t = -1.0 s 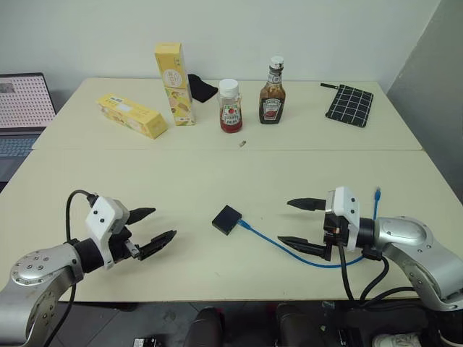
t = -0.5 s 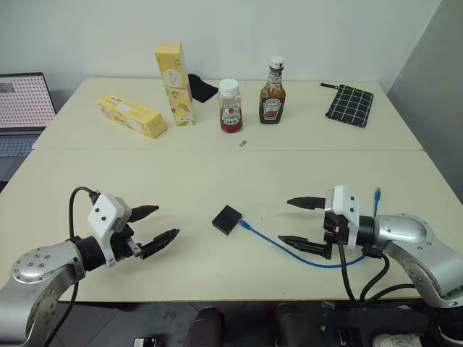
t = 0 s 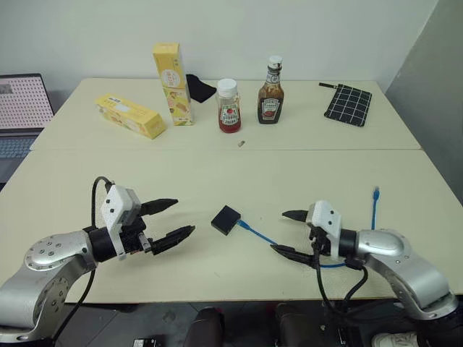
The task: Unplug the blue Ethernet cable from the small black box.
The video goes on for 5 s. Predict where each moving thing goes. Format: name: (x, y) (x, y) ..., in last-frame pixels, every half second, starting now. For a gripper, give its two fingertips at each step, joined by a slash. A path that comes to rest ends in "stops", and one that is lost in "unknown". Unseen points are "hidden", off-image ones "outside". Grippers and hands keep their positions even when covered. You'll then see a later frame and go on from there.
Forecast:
small black box: (226, 220) (226, 220) (225, 218) (219, 212) (214, 205) (209, 210) (210, 211) (219, 214) (228, 210) (229, 209) (229, 213)
blue Ethernet cable: (320, 242) (320, 242) (320, 240) (319, 228) (317, 216) (315, 215) (315, 216) (323, 219) (329, 220) stops
left gripper: (178, 201)/(195, 226) (189, 224)/(193, 262) (187, 221)/(192, 255) (193, 211)/(200, 237) (198, 201)/(208, 219) (205, 202)/(211, 215) (208, 207)/(211, 214) (219, 211)/(220, 218) (228, 207)/(228, 214) (230, 206)/(230, 213) (229, 210)/(229, 217)
right gripper: (281, 214)/(271, 246) (252, 213)/(240, 238) (244, 214)/(239, 226) (238, 202)/(236, 212) (231, 191)/(232, 197) (226, 193)/(229, 200) (227, 194)/(229, 201) (248, 194)/(247, 217) (247, 193)/(244, 213) (244, 196)/(240, 214) (242, 204)/(241, 214)

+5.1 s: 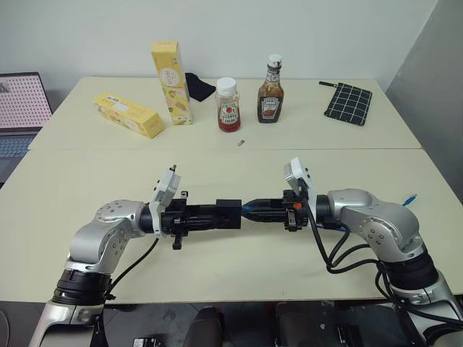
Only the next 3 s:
small black box: (229, 214) (222, 210) (214, 203) (199, 192) (153, 168) (149, 175) (148, 178)
blue Ethernet cable: (331, 221) (340, 220) (351, 218) (359, 217) stops
left gripper: (229, 211)/(229, 218) (222, 207)/(223, 214) (214, 200)/(216, 207) (198, 190)/(201, 196) (150, 168)/(158, 173) (133, 185)/(147, 191) (116, 199)/(139, 209)
right gripper: (242, 206)/(241, 214) (257, 196)/(255, 202) (275, 182)/(273, 187) (284, 173)/(281, 180) (255, 179)/(247, 202) (259, 180)/(250, 202) (277, 178)/(266, 198)

